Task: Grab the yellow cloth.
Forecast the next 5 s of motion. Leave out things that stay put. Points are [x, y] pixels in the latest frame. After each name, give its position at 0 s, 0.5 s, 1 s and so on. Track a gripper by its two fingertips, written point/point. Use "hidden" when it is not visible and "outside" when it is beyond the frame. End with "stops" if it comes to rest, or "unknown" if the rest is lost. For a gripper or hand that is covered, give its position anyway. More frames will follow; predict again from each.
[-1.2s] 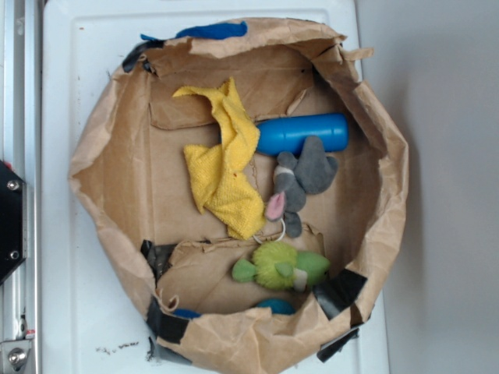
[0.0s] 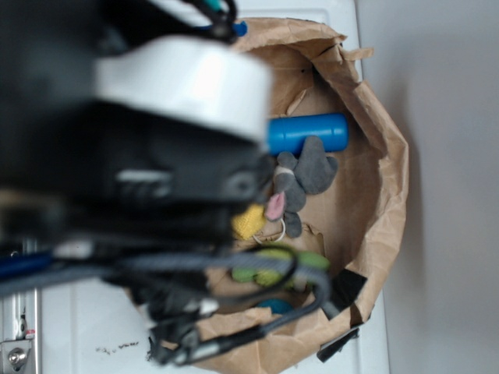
yellow cloth: [225, 162] [225, 162] [225, 162] [225, 162] [225, 162] [225, 162] [225, 162] [225, 164] [227, 174] [228, 188] [215, 204]
robot's right gripper: [157, 165]/[184, 284] [147, 211]/[226, 298] [106, 194]/[219, 258] [128, 150]/[231, 199] [188, 156]/[266, 209] [190, 156]/[268, 209] [209, 153]/[280, 198] [223, 166]/[286, 207] [233, 187]/[280, 223] [242, 193]/[263, 209] [224, 194]/[238, 215]

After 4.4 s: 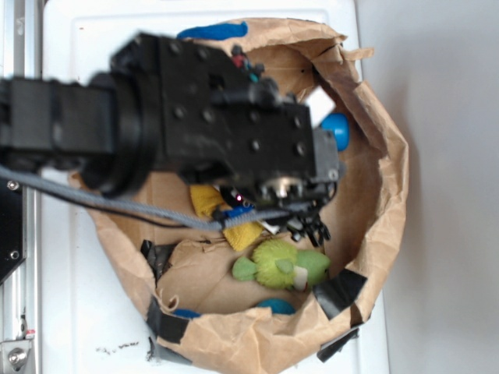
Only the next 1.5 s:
yellow cloth: [230, 185] [218, 201] [206, 216] [193, 231]
robot's right gripper: [242, 196]/[266, 215] [233, 194]/[249, 212] [222, 221]/[225, 249] [222, 222]/[223, 251]

